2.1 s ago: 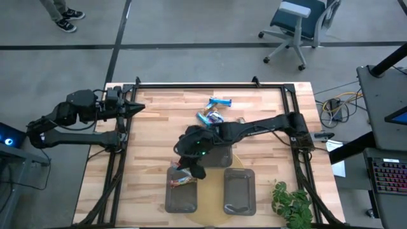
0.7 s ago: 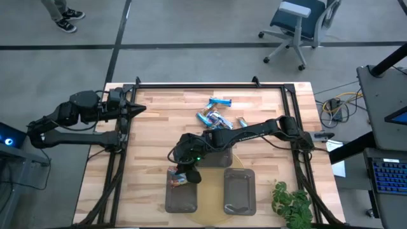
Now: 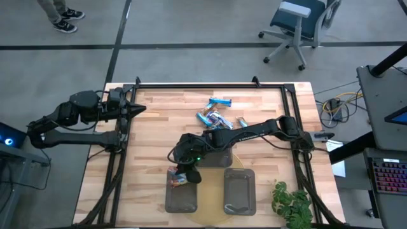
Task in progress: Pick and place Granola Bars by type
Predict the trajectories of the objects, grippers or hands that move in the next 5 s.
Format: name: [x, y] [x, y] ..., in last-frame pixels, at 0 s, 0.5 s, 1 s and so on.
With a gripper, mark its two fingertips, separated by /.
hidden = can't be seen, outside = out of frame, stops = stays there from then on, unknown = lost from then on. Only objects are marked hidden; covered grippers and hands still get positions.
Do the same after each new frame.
red and tan granola bar: [179, 174] [179, 175] [179, 175] [179, 176] [180, 190] [186, 197] stops
robot's right gripper: [175, 174]/[175, 173] [178, 177]/[177, 174] [178, 177]/[177, 174] [179, 180]/[177, 174] [179, 180]/[177, 173] [178, 180]/[176, 172] [175, 170]/[174, 167] [183, 151]/[183, 151] [200, 126]/[200, 126] [224, 111]/[224, 111] [241, 112]/[241, 112]

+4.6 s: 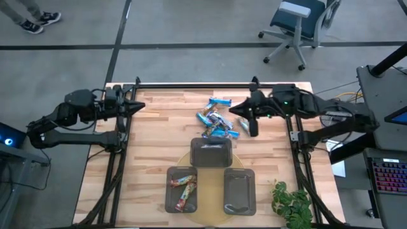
robot's left gripper: [153, 106]/[153, 106] [153, 105]/[153, 105] [155, 104]/[155, 104] [158, 103]/[158, 103] [158, 96]/[158, 97] [164, 87]/[168, 96] [179, 92]/[180, 103] [190, 100]/[189, 110] [194, 100]/[192, 110] [197, 103]/[195, 112] [200, 101]/[203, 109]
robot's right gripper: [229, 111]/[229, 111] [242, 111]/[242, 111] [247, 107]/[247, 107] [248, 108]/[248, 108] stops

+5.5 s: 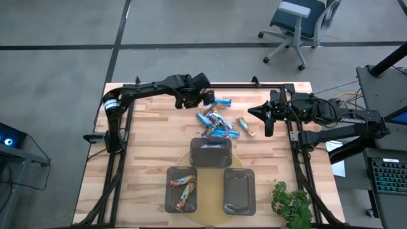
blue and red granola bar: [205, 120] [205, 120] [205, 120] [205, 120] [205, 120] [206, 119] [206, 118] [210, 112] [211, 105] [205, 100] [195, 98]
robot's left gripper: [197, 106]/[206, 104] [199, 116]/[206, 110] [196, 118]/[203, 112] [199, 122]/[206, 116] [199, 121]/[204, 117] [200, 120]/[203, 118] [202, 119]/[203, 118] [208, 111]/[210, 110] [212, 98]/[213, 97] [206, 94]/[208, 94] [195, 92]/[197, 92]

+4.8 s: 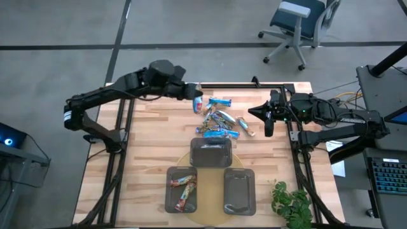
blue and red granola bar: [198, 99] [191, 98] [185, 100] [180, 108] [173, 126] [171, 147] [175, 160] [179, 171] [179, 177] [180, 182] [181, 183]
robot's left gripper: [200, 93]/[202, 93] [192, 90]/[193, 91] [191, 94]/[191, 95] [186, 100]/[186, 101] [181, 122]/[180, 124] [174, 147]/[173, 150] [179, 163]/[178, 165] [182, 173]/[182, 175] [185, 178]/[185, 180] [184, 182]/[184, 185] [185, 182]/[185, 184]

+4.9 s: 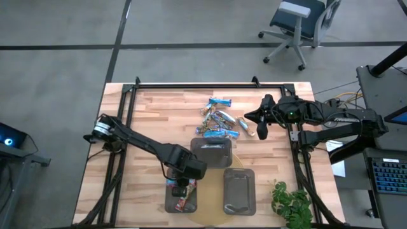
robot's left gripper: [185, 182]/[185, 184] [186, 181]/[185, 184] [186, 180]/[186, 182] [186, 178]/[186, 182] [184, 177]/[184, 182] [184, 172]/[184, 176] [184, 142]/[185, 149] [175, 119]/[178, 128] [170, 110]/[172, 117] [163, 107]/[164, 110] [159, 111]/[159, 111]

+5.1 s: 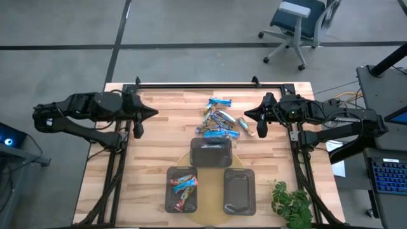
robot's left gripper: [158, 111]/[158, 111] [158, 112]/[158, 112] [157, 109]/[157, 109] [157, 109]/[157, 109] [156, 106]/[156, 106] [157, 105]/[157, 105] stops
robot's right gripper: [244, 113]/[244, 113] [245, 114]/[245, 113] [249, 117]/[251, 112] [244, 129]/[246, 120] [247, 134]/[248, 126] [246, 138]/[247, 130] [242, 140]/[244, 132] [237, 141]/[239, 134] [236, 139]/[239, 132] [235, 137]/[237, 129] [235, 135]/[236, 128]

